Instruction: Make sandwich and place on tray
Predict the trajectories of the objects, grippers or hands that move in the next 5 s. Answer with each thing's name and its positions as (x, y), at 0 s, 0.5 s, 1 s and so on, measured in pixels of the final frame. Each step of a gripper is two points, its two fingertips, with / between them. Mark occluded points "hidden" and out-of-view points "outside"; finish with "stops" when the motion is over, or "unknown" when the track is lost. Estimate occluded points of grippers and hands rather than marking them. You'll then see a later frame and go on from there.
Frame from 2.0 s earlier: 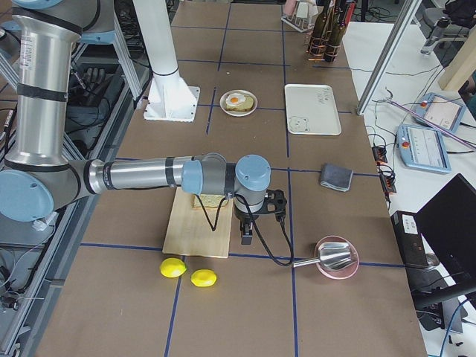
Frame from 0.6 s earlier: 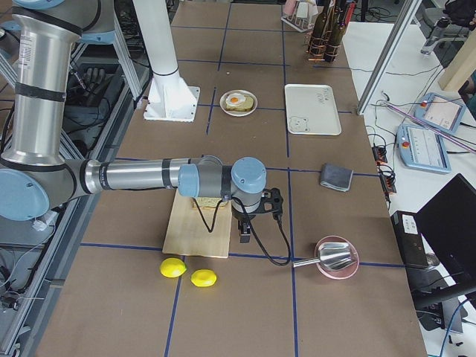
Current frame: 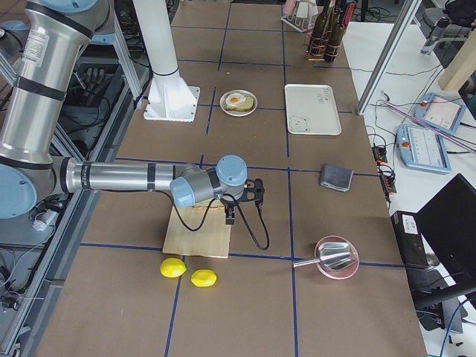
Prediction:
plain bread slice: (210, 199) (210, 199) (210, 199) (210, 196) (210, 192) (210, 187) hidden hidden (239, 95) stops
robot's right gripper: (230, 195)/(229, 218) (221, 189)/(219, 209) (216, 196)/(213, 213) (213, 198)/(210, 211) (211, 204)/(210, 208) (211, 196)/(211, 198) (218, 171)/(218, 173) (233, 130)/(233, 132) (239, 101)/(239, 102) (237, 97)/(237, 98) (236, 98)/(236, 99)

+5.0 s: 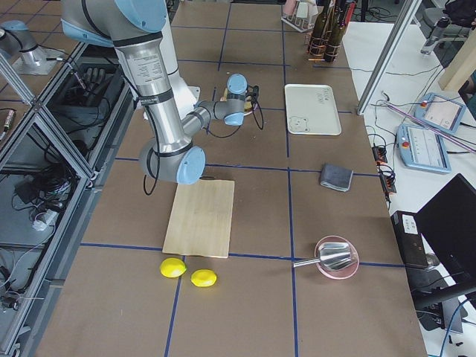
robot's left gripper: outside outside outside outside (262, 14)/(258, 16) (247, 51)/(246, 52) (232, 79)/(233, 82) (231, 88)/(231, 91) (231, 90)/(232, 91) (235, 90)/(235, 92) (236, 91)/(236, 92)
robot's right gripper: (236, 98)/(236, 99) (238, 100)/(238, 101) (239, 102)/(238, 103) (238, 96)/(236, 110) (246, 118)/(241, 136) (254, 147)/(251, 166) (259, 154)/(256, 175) stops

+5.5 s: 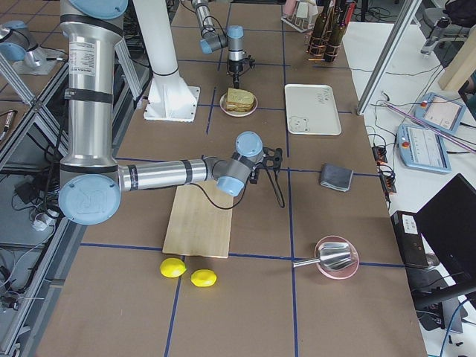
plain bread slice: (239, 97) (249, 93) (277, 94) (309, 96) (311, 98) (311, 100) stops
round white plate: (239, 103) (248, 101) (276, 101) (308, 102) (311, 104) (312, 107) stops
bread slice with fried egg: (239, 103) (248, 100) (277, 100) (308, 102) (311, 104) (311, 106) stops
robot's left gripper: (237, 93)/(237, 94) (241, 91)/(241, 91) (267, 92)/(267, 92) (295, 94)/(296, 94) (298, 96)/(299, 96) (295, 94)/(298, 95) (285, 73)/(289, 73) (273, 31)/(273, 32) outside outside outside
robot's right gripper: (259, 158)/(256, 178) (258, 157)/(255, 178) (252, 161)/(249, 181) (251, 162)/(248, 182) (251, 162)/(248, 182) (251, 161)/(248, 182) (256, 167)/(252, 188) (264, 197)/(261, 221) (256, 217)/(258, 244) (251, 211)/(254, 237) (246, 212)/(249, 238)

